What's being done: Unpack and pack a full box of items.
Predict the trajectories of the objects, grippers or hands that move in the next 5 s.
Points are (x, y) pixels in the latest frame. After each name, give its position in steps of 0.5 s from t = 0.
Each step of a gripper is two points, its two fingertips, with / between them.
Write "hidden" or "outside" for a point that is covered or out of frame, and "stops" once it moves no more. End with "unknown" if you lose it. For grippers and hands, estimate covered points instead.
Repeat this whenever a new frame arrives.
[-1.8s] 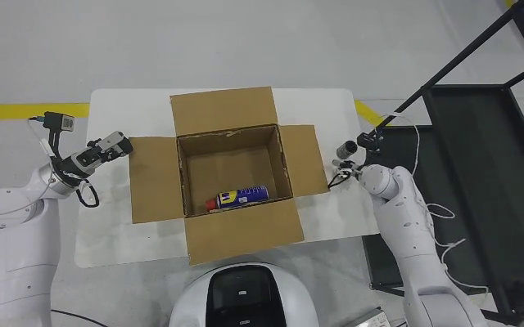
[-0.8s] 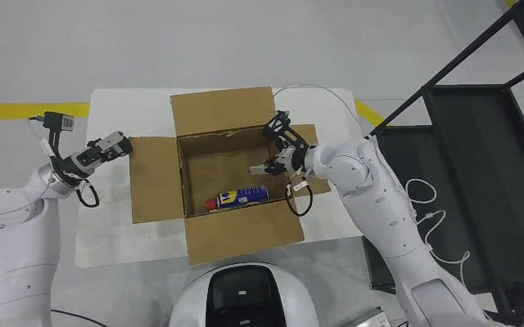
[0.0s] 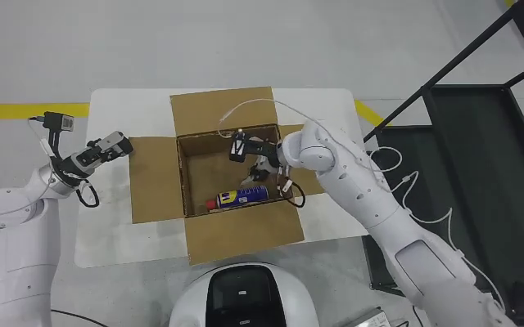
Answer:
blue spray can with red cap: (238, 197) (238, 197) (238, 197) (237, 197) (237, 190) (237, 181) (242, 173) (248, 165) (292, 155) (321, 150) (350, 154)
robot's right gripper: (243, 188)/(252, 144) (237, 199)/(241, 159) (234, 209)/(237, 170) (231, 212)/(235, 173) (231, 207)/(234, 178) (227, 194)/(229, 175) (221, 179)/(222, 160) (228, 180)/(228, 158) (278, 167)/(283, 142) (308, 160)/(318, 137) (323, 154)/(334, 133)

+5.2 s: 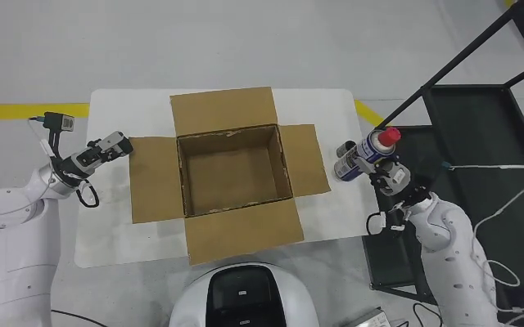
blue spray can with red cap: (364, 155) (376, 175) (371, 182) (361, 185) (355, 186) (356, 186) (356, 187) (356, 187) (357, 188) (362, 187) (348, 173)
robot's right gripper: (354, 158)/(367, 141) (365, 178)/(381, 167) (362, 176)/(380, 166) (349, 188)/(367, 180) (344, 181)/(361, 174) (338, 189)/(370, 177) (340, 207)/(375, 192) (335, 195)/(369, 183) (342, 186)/(357, 180) (352, 190)/(369, 179) (326, 174)/(344, 158)

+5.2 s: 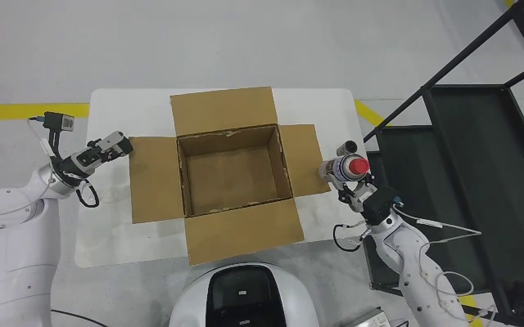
blue spray can with red cap: (344, 169) (304, 163) (272, 163) (259, 166) (245, 172) (239, 179) (241, 188) (242, 195) stops
robot's right gripper: (326, 174)/(344, 158) (301, 171)/(318, 151) (256, 178)/(265, 155) (256, 178)/(265, 155) (240, 191)/(240, 167) (240, 195)/(239, 174) (243, 203)/(240, 178) (229, 198)/(229, 151) (279, 190)/(299, 142) (300, 182)/(328, 142) (330, 158)/(366, 139)

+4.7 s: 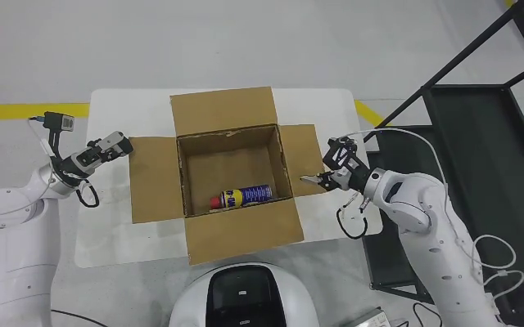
round silver flange with holes: hidden hidden (343, 172) (343, 172) (339, 172) (320, 162) (301, 152) (280, 158) (260, 163) (251, 167) (251, 169)
robot's right gripper: (300, 182)/(328, 142) (337, 165)/(371, 154) (327, 176)/(360, 167) (324, 174)/(356, 168) (332, 170)/(342, 169) (336, 164)/(346, 161) (293, 157)/(301, 149) (250, 164)/(258, 154) (244, 170)/(252, 162) (240, 172)/(251, 161) (242, 170)/(264, 143)

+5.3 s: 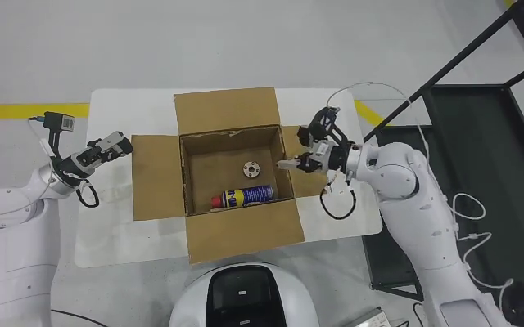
dark metal tube: (346, 150) (346, 150) (346, 150) (346, 150) (345, 144) (342, 134) (323, 125) (283, 138) (266, 150) (255, 156) (237, 163)
robot's right gripper: (277, 168)/(297, 133) (338, 146)/(370, 133) (337, 146)/(370, 141) (329, 147)/(362, 144) (331, 147)/(351, 144) (330, 140)/(342, 138) (323, 119)/(336, 114) (262, 149)/(273, 137) (258, 152)/(269, 140) (227, 165)/(235, 151) (216, 171)/(222, 158)

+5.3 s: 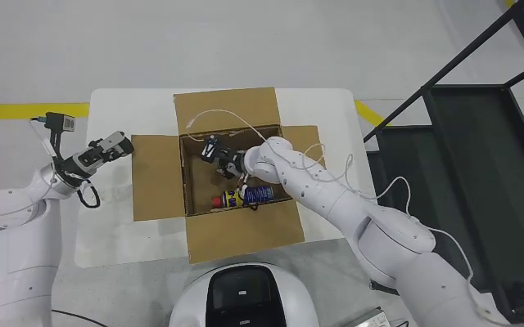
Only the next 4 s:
robot's left gripper: (133, 138)/(122, 135) (132, 139)/(122, 135) (126, 141)/(121, 135) (152, 142)/(145, 137) (178, 134)/(174, 136) (204, 138)/(212, 142) (208, 141)/(224, 148) (192, 130)/(205, 133) (156, 110)/(164, 106)
robot's right gripper: (217, 173)/(224, 159) (201, 186)/(218, 146) (233, 190)/(253, 150) (247, 185)/(268, 152) (277, 157)/(290, 147) (333, 143)/(335, 156) (334, 141)/(313, 154) (265, 160)/(256, 171) (246, 168)/(255, 169)

